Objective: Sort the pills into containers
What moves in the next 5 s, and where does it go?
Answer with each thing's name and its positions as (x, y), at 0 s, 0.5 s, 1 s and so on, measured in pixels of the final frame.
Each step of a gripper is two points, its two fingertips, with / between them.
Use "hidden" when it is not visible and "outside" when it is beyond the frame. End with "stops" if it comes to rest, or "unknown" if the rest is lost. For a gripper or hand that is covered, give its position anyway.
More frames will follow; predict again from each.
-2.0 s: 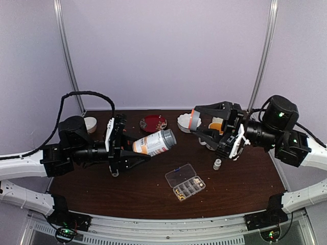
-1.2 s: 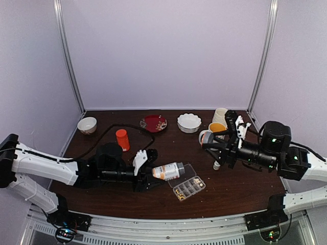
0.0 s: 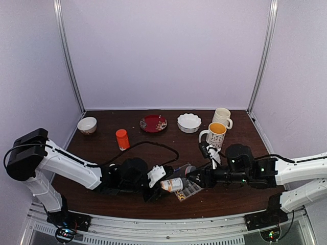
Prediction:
grey bottle cap with orange rim: (191, 172) (186, 177) (183, 178) (183, 179) (187, 176) (192, 171) (193, 171) (193, 171) (197, 167) (215, 152) (213, 150)
robot's right gripper: (187, 175)/(194, 171) (183, 182)/(190, 177) (179, 183)/(186, 179) (180, 181)/(188, 177) (182, 182)/(190, 177) (189, 175)/(197, 171) (188, 174)/(197, 170) (188, 174)/(196, 170) (191, 173)/(200, 169) (209, 154)/(219, 150) (206, 153)/(216, 148)

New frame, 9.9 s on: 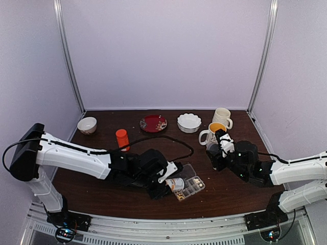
white and orange labelled pill bottle: (175, 185) (175, 185) (177, 188) (178, 189) stops
robot's left gripper: (164, 183)/(170, 192) (165, 183)/(171, 193) (167, 187)/(173, 197) stops

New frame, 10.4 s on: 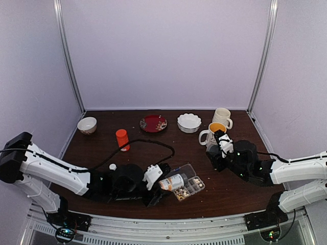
white and orange labelled pill bottle: (173, 182) (157, 152) (103, 106) (139, 140) (149, 158) (156, 171) (156, 164) (156, 157) (156, 151) (154, 150) (156, 159)
grey bottle cap with orange rim: (213, 150) (213, 150) (213, 150) (193, 150) (183, 158) (175, 164) (173, 158) (171, 152) (170, 146) (168, 146) (171, 155)
robot's left gripper: (163, 182)/(170, 192) (149, 153)/(157, 164) (102, 109)/(110, 122) (134, 142)/(141, 154) (149, 165)/(152, 178) (154, 173)/(155, 185) (163, 181)/(162, 192) (156, 167)/(157, 181) (150, 145)/(154, 161) (147, 143)/(151, 159) (152, 155)/(154, 172)
robot's right gripper: (208, 153)/(217, 147) (208, 153)/(217, 147) (208, 153)/(217, 148) (189, 155)/(193, 146) (184, 168)/(183, 156) (174, 174)/(173, 161) (184, 186)/(180, 170) (175, 172)/(175, 160) (165, 147)/(172, 148) (174, 150)/(178, 136) (189, 170)/(184, 136)

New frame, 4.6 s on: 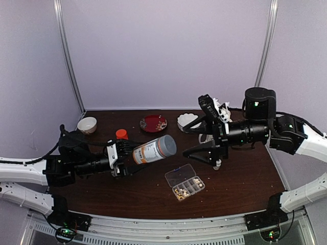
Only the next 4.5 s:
white and orange labelled pill bottle: (153, 150) (157, 160) (161, 164) (162, 162) (163, 150) (163, 151) (162, 153) (163, 154) (164, 156) (165, 157)
grey bottle cap with orange rim: (167, 145) (172, 156) (177, 161) (178, 159) (178, 147) (179, 148) (178, 149) (179, 151) (180, 153) (181, 154)
robot's left gripper: (147, 146)/(151, 162) (154, 157)/(155, 174) (157, 161)/(158, 177) (158, 158)/(158, 175) (157, 144)/(160, 160) (157, 146)/(158, 163) (157, 149)/(158, 165) (157, 150)/(158, 167) (158, 152)/(159, 169) (160, 154)/(160, 170)
robot's right gripper: (184, 153)/(184, 129) (188, 170)/(182, 138) (181, 175)/(174, 150) (179, 169)/(177, 152) (175, 148)/(183, 144) (192, 158)/(197, 123) (188, 165)/(185, 132) (186, 167)/(182, 136) (181, 167)/(178, 141) (180, 167)/(177, 143)

